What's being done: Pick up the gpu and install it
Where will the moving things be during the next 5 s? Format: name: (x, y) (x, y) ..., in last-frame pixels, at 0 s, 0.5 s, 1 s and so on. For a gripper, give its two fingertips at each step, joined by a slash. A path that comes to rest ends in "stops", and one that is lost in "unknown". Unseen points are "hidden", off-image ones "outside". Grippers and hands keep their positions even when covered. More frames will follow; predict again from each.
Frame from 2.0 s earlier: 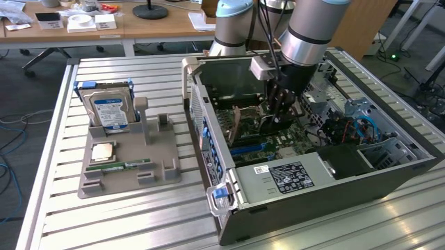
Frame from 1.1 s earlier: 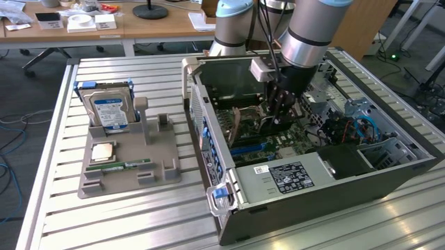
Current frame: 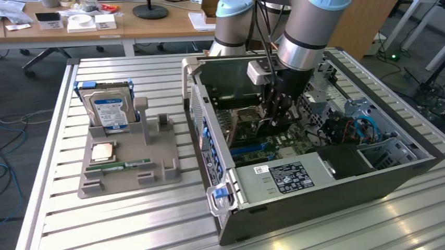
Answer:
graphics card with metal bracket: (257, 126) (255, 127) (254, 128) (252, 128) (251, 129) (251, 129) (250, 130) stops
gripper: (267, 122)/(270, 127) (265, 123)/(268, 128) (265, 124)/(268, 129) (263, 124)/(266, 129) (263, 125)/(266, 130) (262, 125)/(265, 130) (261, 125)/(264, 131) stops

